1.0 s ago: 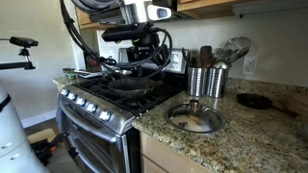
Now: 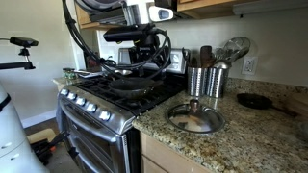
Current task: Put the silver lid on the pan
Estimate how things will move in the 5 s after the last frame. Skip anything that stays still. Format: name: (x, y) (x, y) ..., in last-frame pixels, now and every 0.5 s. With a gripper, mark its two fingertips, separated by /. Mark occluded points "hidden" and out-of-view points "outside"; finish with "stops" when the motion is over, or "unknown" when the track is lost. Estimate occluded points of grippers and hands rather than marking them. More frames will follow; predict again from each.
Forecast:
gripper: (163, 78)/(143, 75) (174, 81)/(155, 78) (187, 86)/(169, 82) (197, 96)/(178, 90) (195, 97)/(178, 91) (199, 99)/(182, 94) (205, 106)/(188, 100) (209, 112)/(192, 106) (209, 110)/(194, 105) (204, 110)/(196, 107) (204, 109)/(196, 107)

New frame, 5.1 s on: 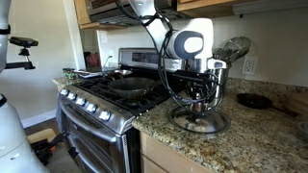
silver lid with knob: (199, 118) (200, 111) (198, 94) (191, 75) (171, 69) (153, 74) (142, 77) (133, 78) (130, 82) stops
gripper: (204, 109)/(196, 106) (204, 104)/(196, 101) (204, 86)/(196, 84) (198, 66)/(189, 66) (176, 61)/(169, 62) (158, 67)/(151, 67) (146, 71)/(139, 71) (138, 72)/(131, 72) (135, 76)/(128, 76) stops

